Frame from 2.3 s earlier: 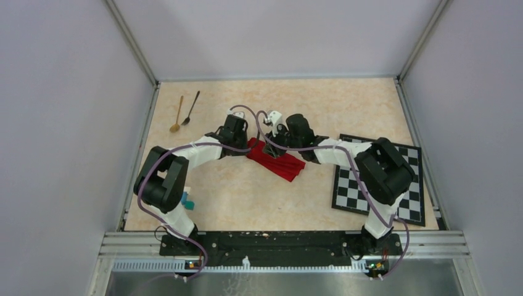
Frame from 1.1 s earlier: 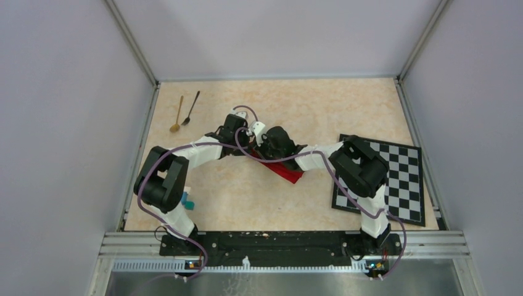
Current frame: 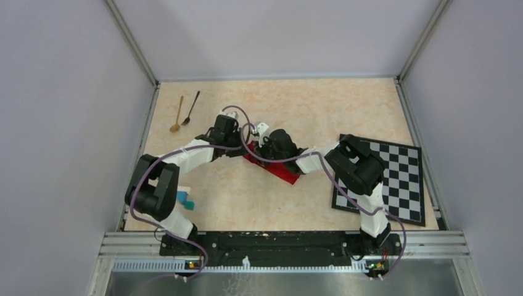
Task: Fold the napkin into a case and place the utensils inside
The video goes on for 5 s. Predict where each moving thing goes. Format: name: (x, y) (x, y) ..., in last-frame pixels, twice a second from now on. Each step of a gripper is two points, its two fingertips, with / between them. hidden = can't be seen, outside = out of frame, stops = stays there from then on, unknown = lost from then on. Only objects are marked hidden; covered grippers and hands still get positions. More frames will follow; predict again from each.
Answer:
robot's left gripper: (244, 152)/(249, 151) (238, 156)/(243, 153) (243, 156)/(247, 154) (236, 158)/(242, 155) (240, 159)/(244, 156) (241, 154)/(246, 151) (240, 158)/(245, 156) (246, 153)/(249, 151) (242, 163)/(249, 159) (252, 186)/(255, 183) (255, 186)/(256, 185)
robot's right gripper: (252, 156)/(252, 156) (252, 158)/(252, 158) (247, 153)/(247, 153) (252, 147)/(254, 146) (250, 151)/(250, 151) (247, 151)/(247, 151) (256, 145)/(257, 145) (258, 156)/(258, 156) (258, 157)/(270, 153) (254, 173)/(261, 171) (256, 177)/(264, 173)

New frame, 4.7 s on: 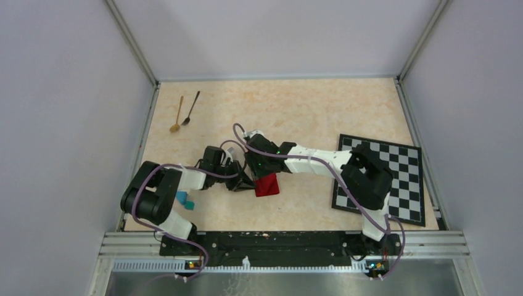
red cloth napkin: (263, 167) (263, 167) (263, 167) (262, 167) (261, 167) (262, 167) (262, 166) (262, 166) (262, 166) (253, 171) (248, 175)
robot's left gripper: (254, 186)/(256, 185) (255, 186)/(256, 185) (256, 186)/(256, 186) (257, 186)/(257, 186) (241, 177)/(242, 177) (257, 150)/(257, 150) (256, 156)/(256, 156) (255, 156)/(255, 156) (254, 156)/(254, 156) (228, 138)/(235, 131) (214, 146)/(223, 139)
robot's right gripper: (253, 175)/(261, 172) (257, 178)/(264, 175) (259, 175)/(259, 175) (256, 176)/(256, 176) (257, 175)/(257, 175) (256, 176)/(256, 176) (252, 176)/(261, 169) (250, 173)/(260, 166) (252, 167)/(252, 167) (247, 173)/(247, 173) (240, 170)/(240, 170)

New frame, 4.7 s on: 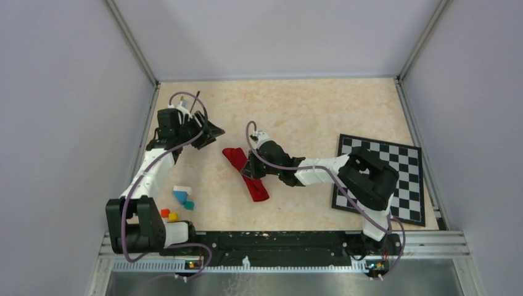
red cloth napkin: (246, 174) (249, 176) (263, 172) (267, 172) (267, 169) (267, 169) (262, 176) (261, 184) (270, 195) (275, 203) (275, 203)
robot's left gripper: (216, 138)/(224, 131) (214, 148)/(223, 142) (226, 154)/(235, 148) (252, 153)/(255, 151) (259, 146)/(261, 145) (251, 139)/(263, 135) (244, 166)/(257, 162) (252, 160)/(264, 156) (281, 173)/(292, 173) (266, 172)/(281, 173) (203, 150)/(222, 141)
robot's right gripper: (242, 171)/(242, 171) (249, 169)/(249, 169) (269, 166)/(270, 167) (276, 167)/(278, 166) (278, 188)/(279, 188) (282, 179)/(289, 178) (277, 187)/(278, 187) (276, 184)/(283, 183) (299, 176)/(306, 176) (302, 182)/(311, 181) (297, 183)/(305, 181)

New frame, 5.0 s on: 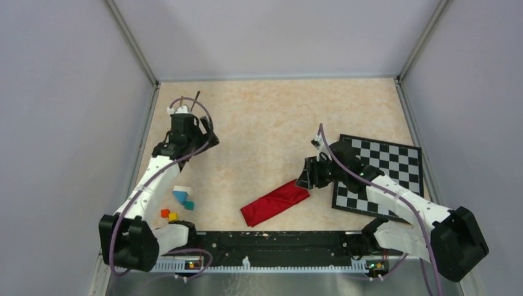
red cloth napkin: (275, 203) (275, 203) (275, 203) (275, 203) (275, 203) (275, 203) (276, 202) (283, 194) stops
black fork: (191, 109) (191, 109) (193, 109) (198, 114) (235, 134) (248, 170) (254, 188) (257, 196) (260, 197) (265, 193) (274, 189)
robot's left gripper: (198, 147)/(218, 138) (183, 99)/(202, 97) (187, 109)/(198, 109) (193, 113)/(194, 113) (226, 133)/(226, 133) (255, 174)/(255, 174) (252, 188)/(252, 188) (258, 195)/(258, 195) (257, 199)/(257, 199) (261, 196)/(261, 196) (276, 187)/(276, 187)
robot's right gripper: (296, 183)/(304, 181) (294, 182)/(301, 179) (296, 181)/(303, 177) (296, 180)/(303, 176) (297, 180)/(305, 180) (300, 184)/(304, 185) (302, 188)/(303, 188) (310, 181)/(310, 181) stops

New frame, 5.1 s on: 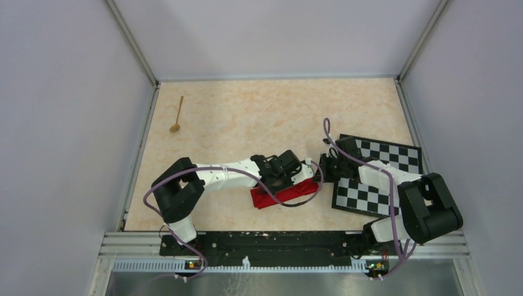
gold spoon: (177, 115) (177, 115) (177, 115) hidden (177, 115) (179, 114) (186, 121) (243, 138) (254, 189) (261, 194) (267, 191)
robot's left gripper: (278, 187)/(278, 187) (280, 186)/(280, 187) (242, 142)/(256, 153) (171, 119)/(190, 114) (173, 113)/(188, 111) (178, 116)/(182, 116) (186, 122)/(186, 122) (244, 137)/(244, 137) (254, 194)/(254, 194) (257, 197)/(257, 197) (264, 193)/(264, 193)

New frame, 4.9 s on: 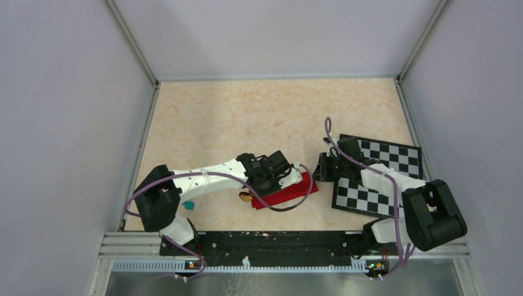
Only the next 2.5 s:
gold spoon: (266, 191) (275, 191) (283, 192) stops
robot's left gripper: (263, 193)/(263, 193) (273, 192)/(273, 192) (282, 193)/(282, 193) (281, 196)/(281, 196) (280, 191)/(283, 199) (281, 150)/(294, 175)
robot's right gripper: (311, 178)/(313, 178) (311, 178)/(313, 178) (311, 178)/(313, 178) (311, 178)/(312, 178) (311, 179)/(314, 179) (319, 149)/(335, 149)

